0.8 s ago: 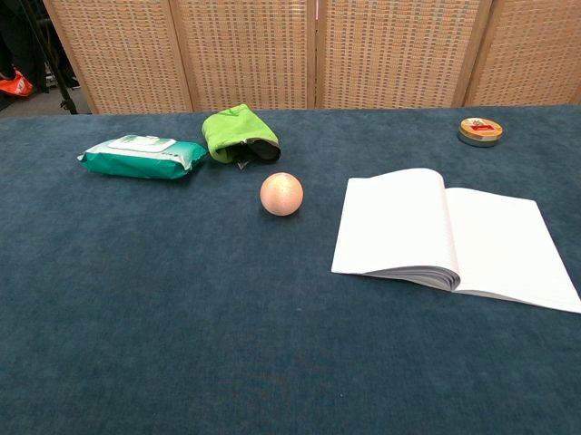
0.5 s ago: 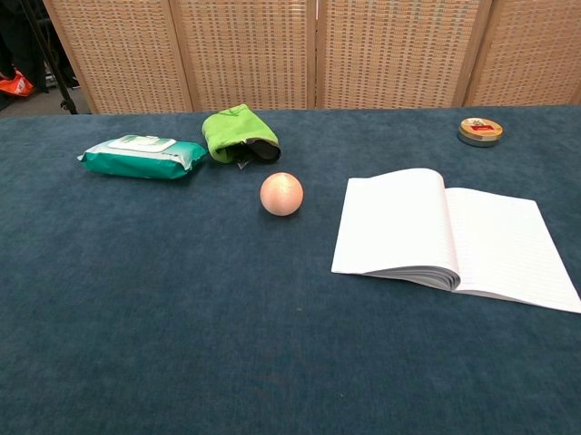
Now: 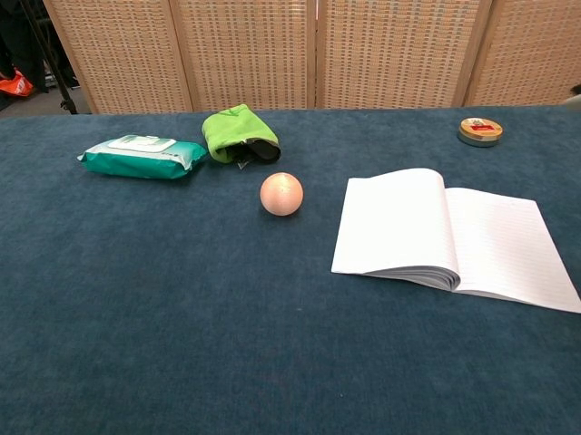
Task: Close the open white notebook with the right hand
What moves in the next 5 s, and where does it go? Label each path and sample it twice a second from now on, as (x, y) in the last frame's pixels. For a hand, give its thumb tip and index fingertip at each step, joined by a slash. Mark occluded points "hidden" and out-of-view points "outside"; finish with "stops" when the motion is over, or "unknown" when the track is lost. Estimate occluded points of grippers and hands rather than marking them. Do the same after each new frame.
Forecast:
white notebook with yellow stripe: (448, 237) (448, 237) (448, 237) (448, 237) (448, 237) (448, 236) (448, 236) (449, 226) (457, 211) (479, 195) (501, 188)
right robot hand: (579, 204)/(562, 103) (456, 267)/(401, 170) (422, 286)/(366, 196) (412, 290)/(357, 202) (411, 289)/(353, 200) (407, 289)/(349, 202) (405, 287)/(350, 199) (402, 256)/(354, 194) (408, 220)/(366, 185) (454, 189)/(423, 156) (503, 184)/(487, 155)

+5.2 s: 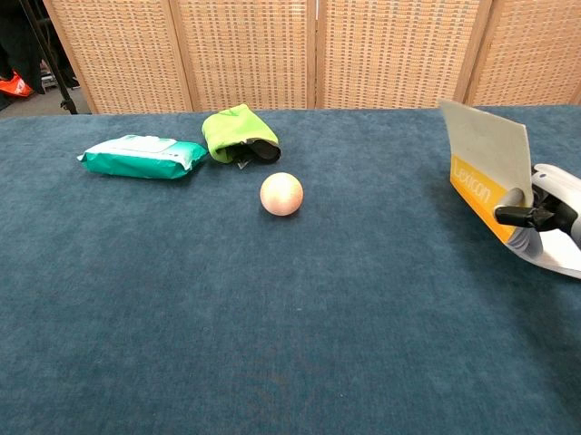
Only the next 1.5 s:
white notebook with yellow stripe: (508, 188) (521, 188) (533, 194) (539, 205)
right robot hand: (518, 191)/(508, 165) (546, 182)/(540, 144) (573, 160)/(569, 117) outside

